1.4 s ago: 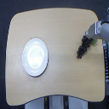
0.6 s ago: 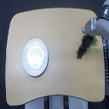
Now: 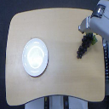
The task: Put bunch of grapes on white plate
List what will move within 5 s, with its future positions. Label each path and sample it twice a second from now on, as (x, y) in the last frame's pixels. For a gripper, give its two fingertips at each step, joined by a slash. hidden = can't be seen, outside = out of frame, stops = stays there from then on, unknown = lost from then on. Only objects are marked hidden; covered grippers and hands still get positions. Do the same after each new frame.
bunch of dark grapes: (87, 44) (87, 44) (87, 44) (86, 44) (85, 45) (84, 45) (83, 46) (82, 45) (81, 42) (75, 38) (65, 41)
robot gripper: (83, 33)/(95, 34) (82, 38)/(94, 38) (81, 42)/(92, 43) (80, 44)/(91, 45) (80, 44)/(89, 45) (80, 44)/(87, 44) (81, 42)/(85, 42) (81, 40)/(84, 40) (80, 37)/(83, 38) (74, 34)/(77, 34) (63, 38)/(67, 38)

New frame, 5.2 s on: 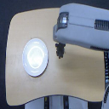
bunch of dark grapes: (60, 45) (49, 50) (38, 55) (34, 58) (34, 59) (34, 60) (34, 60) (34, 57) (33, 56) stops
robot gripper: (59, 41)/(63, 41) (47, 47)/(51, 47) (36, 53)/(40, 53) (31, 56)/(35, 55) (32, 57)/(36, 56) (33, 58)/(36, 57) (32, 57)/(36, 56) (32, 54)/(35, 54) (29, 53)/(37, 53) (27, 52)/(38, 52) (23, 45)/(37, 45)

